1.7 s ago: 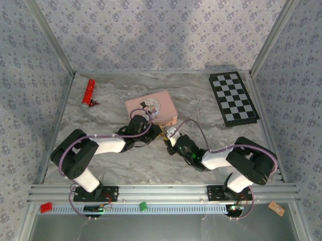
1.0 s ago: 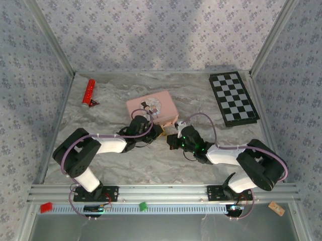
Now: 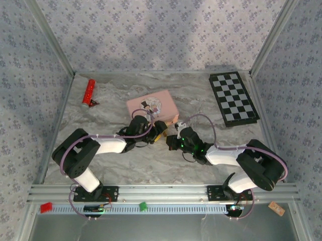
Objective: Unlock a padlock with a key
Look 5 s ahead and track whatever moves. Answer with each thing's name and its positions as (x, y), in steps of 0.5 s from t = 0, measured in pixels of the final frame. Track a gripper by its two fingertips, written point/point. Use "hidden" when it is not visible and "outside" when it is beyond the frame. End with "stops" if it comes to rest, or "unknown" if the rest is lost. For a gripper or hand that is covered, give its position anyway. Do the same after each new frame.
robot's left gripper: (162, 133)/(168, 125) (158, 133)/(165, 126) (144, 133)/(154, 128) (125, 122)/(140, 120) (124, 123)/(139, 120) (130, 124)/(143, 120) (141, 128)/(154, 125) stops
robot's right gripper: (166, 137)/(166, 137) (169, 137)/(169, 137) (169, 139)/(169, 139) (169, 142)/(172, 142) (166, 128)/(169, 128) (161, 127)/(165, 127) stops

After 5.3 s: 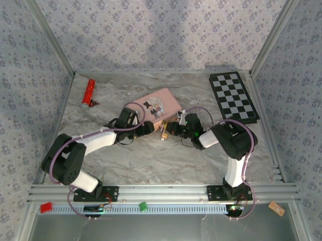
brass padlock: (164, 133) (163, 132) (161, 130) (161, 128) (164, 126) (177, 127) (192, 128) (205, 131) (207, 136) (204, 134) (204, 134)
small silver key: (163, 139) (161, 137) (160, 134) (159, 132) (160, 130) (174, 131) (190, 134) (204, 137) (205, 142) (203, 140) (204, 140)
robot's left gripper: (141, 130)/(153, 126) (140, 131)/(152, 126) (140, 130)/(152, 125) (140, 130)/(152, 125) (140, 130)/(152, 125) (139, 130)/(151, 124) (131, 128)/(143, 121) (129, 126)/(141, 120) (128, 129)/(140, 122) (128, 129)/(139, 122) (127, 126)/(140, 120)
robot's right gripper: (164, 125)/(165, 125) (166, 124)/(166, 124) (166, 122)/(166, 122) (168, 120)/(168, 120) (172, 118)/(172, 118) (180, 115)/(180, 115) (196, 118)/(196, 118) (210, 125)/(210, 125) (209, 128)/(209, 128) (204, 126)/(204, 126) (203, 124)/(208, 126)

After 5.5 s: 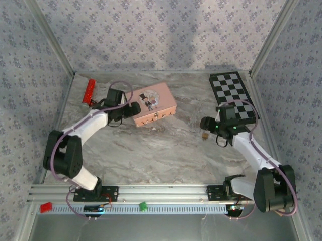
pink tin box: (151, 104) (156, 100) (160, 97) stops
robot's left gripper: (124, 113)/(138, 108) (132, 100)/(143, 97) (137, 93)/(152, 90) (95, 108)/(114, 102) (79, 120)/(97, 113) (86, 118)/(104, 115) (86, 116)/(103, 113) stops
robot's right gripper: (202, 121)/(213, 124) (205, 123)/(216, 127) (213, 120)/(226, 126) (228, 111)/(245, 118) (227, 115)/(243, 121) (225, 115)/(242, 120) (218, 116)/(235, 117) (213, 116)/(230, 115) (213, 112)/(231, 112) (217, 113)/(234, 114) (217, 113)/(234, 114)

